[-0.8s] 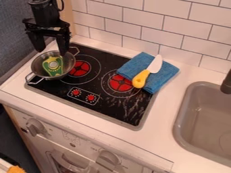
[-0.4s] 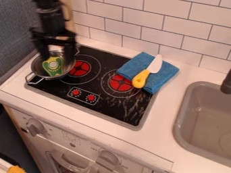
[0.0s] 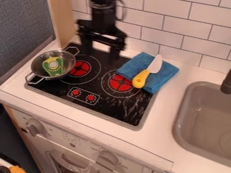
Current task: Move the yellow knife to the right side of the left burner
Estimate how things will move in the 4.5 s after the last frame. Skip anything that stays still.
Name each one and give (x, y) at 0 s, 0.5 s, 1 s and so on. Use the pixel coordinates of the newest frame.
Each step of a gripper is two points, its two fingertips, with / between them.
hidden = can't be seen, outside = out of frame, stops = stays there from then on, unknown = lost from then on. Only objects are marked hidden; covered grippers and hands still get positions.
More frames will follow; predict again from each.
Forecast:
toy knife with yellow handle: (147, 72) (147, 72) (148, 72) (146, 71) (115, 42) (87, 56) (85, 48) (88, 39) (89, 53) (89, 67)
silver two-handled pan: (53, 65) (53, 65) (53, 65) (53, 65) (53, 65) (58, 61) (54, 64) (52, 65) stops
green toy avocado half: (53, 66) (53, 66) (53, 66) (53, 66) (53, 66) (58, 66) (56, 65) (54, 64) (53, 64) (52, 65)
black robot gripper: (88, 55)/(112, 64) (112, 80)/(137, 89) (121, 86)/(139, 92) (121, 86)/(136, 91) (92, 61)/(108, 63) (67, 73)/(82, 75) (64, 68)/(79, 69) (67, 61)/(83, 63) (68, 68)/(89, 70) (69, 75)/(95, 78)

